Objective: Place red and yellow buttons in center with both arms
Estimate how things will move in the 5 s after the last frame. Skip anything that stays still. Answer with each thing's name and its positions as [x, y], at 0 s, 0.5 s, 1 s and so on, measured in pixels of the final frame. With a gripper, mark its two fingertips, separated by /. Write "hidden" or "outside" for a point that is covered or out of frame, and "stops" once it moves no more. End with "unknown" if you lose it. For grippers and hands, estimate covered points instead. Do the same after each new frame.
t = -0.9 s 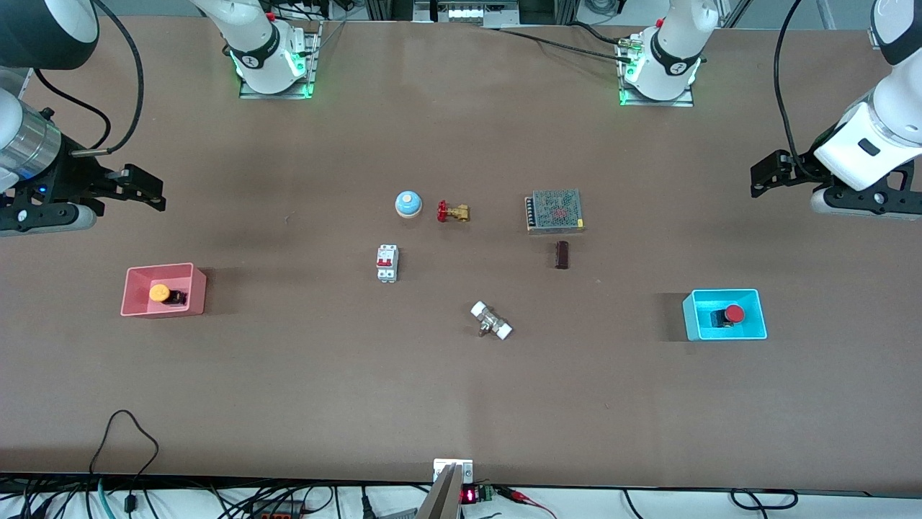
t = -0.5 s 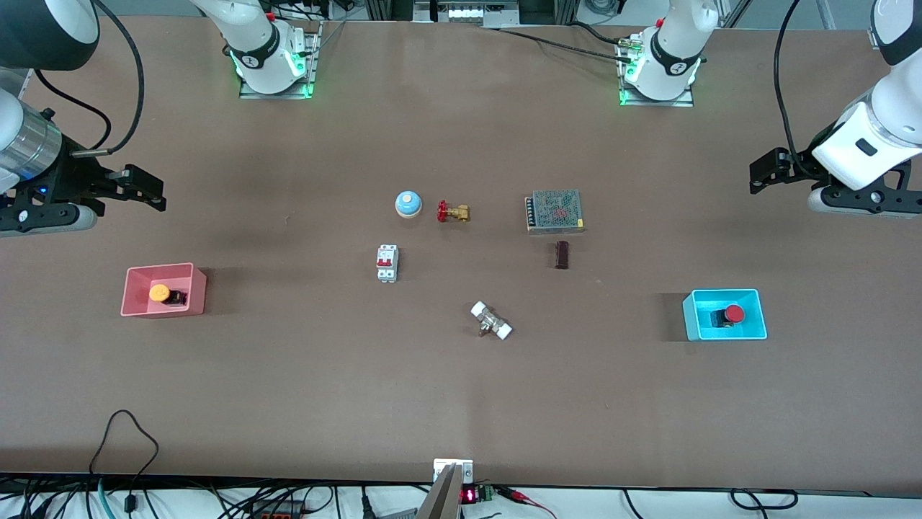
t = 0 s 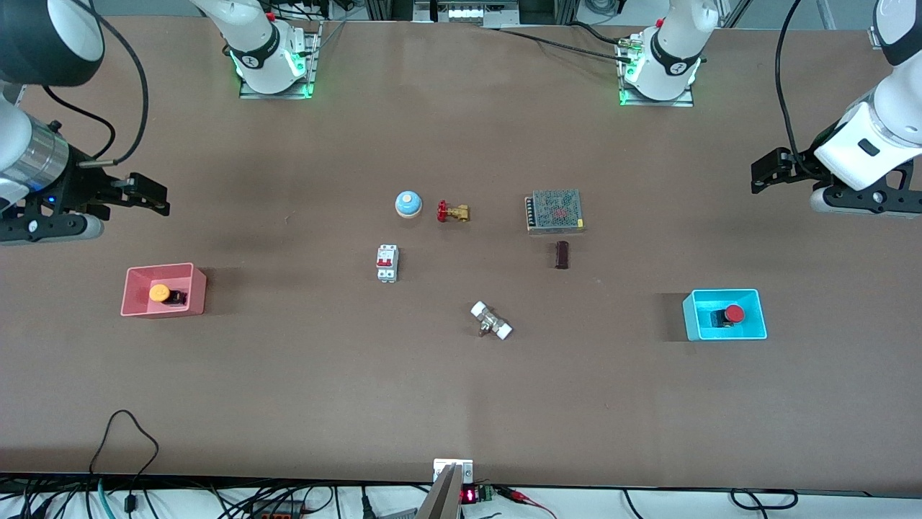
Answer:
red push button: [729, 316] [729, 316] [729, 316] [729, 316] [729, 316] [729, 316] [729, 316] [729, 316] [729, 316] [735, 316] [749, 305]
robot's left gripper: [754, 189]/[810, 194] [754, 189]/[810, 194] [751, 189]/[808, 193] [752, 197]/[807, 200] [750, 242]/[800, 242] [735, 301]/[780, 300] [720, 320]/[761, 321] [707, 318]/[746, 320] [711, 317]/[737, 319] [722, 322]/[737, 323] [741, 308]/[757, 309]
robot's right gripper: [110, 215]/[165, 211] [104, 232]/[158, 223] [109, 270]/[158, 259] [128, 286]/[172, 275] [132, 287]/[174, 278] [137, 294]/[178, 285] [135, 298]/[176, 288] [137, 298]/[178, 288] [145, 298]/[177, 290] [157, 297]/[173, 293] [150, 291]/[167, 287]

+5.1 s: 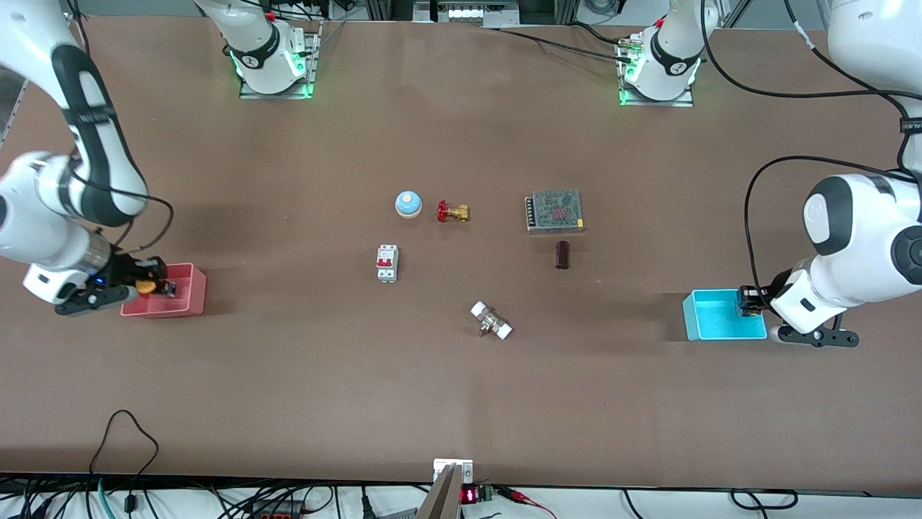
yellow push button: [154, 287] [192, 257] [266, 263] [294, 267] [303, 268] stops
red push button: [752, 303] [672, 296] [590, 300] [573, 301] hidden hidden hidden [569, 300] stops
robot's left gripper: [740, 305]/[757, 306] [663, 297]/[680, 297] [592, 307]/[607, 307] [563, 307]/[578, 307] [557, 306]/[572, 305] [549, 306]/[583, 305] [558, 304]/[600, 302] [626, 285]/[676, 287] [718, 273]/[775, 280] [756, 262]/[818, 270] [749, 182]/[808, 189]
robot's right gripper: [145, 286]/[162, 281] [184, 257]/[202, 253] [252, 263]/[269, 259] [287, 270]/[303, 265] [293, 271]/[308, 266] [289, 272]/[311, 265] [274, 281]/[309, 270] [206, 277]/[251, 270] [123, 208]/[178, 203] stops

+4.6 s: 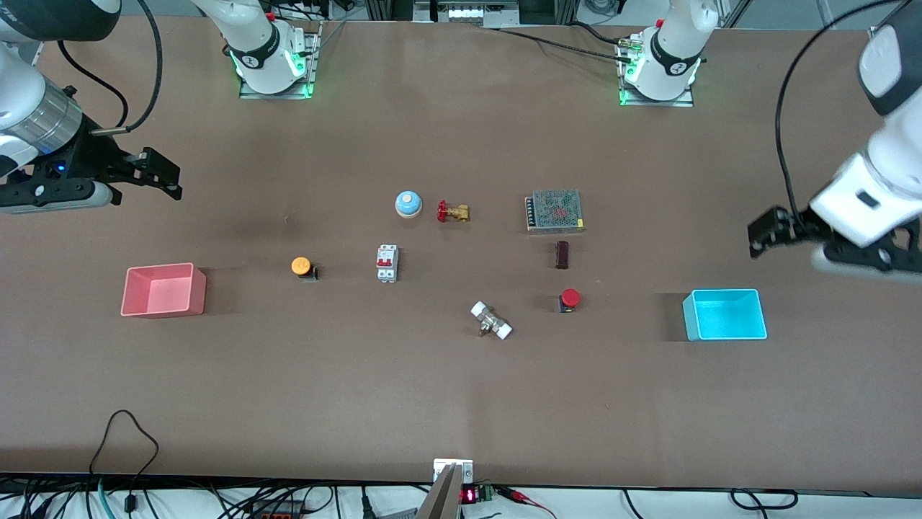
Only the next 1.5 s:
robot's left gripper: [753, 255]/[814, 263] [750, 180]/[808, 187] stops

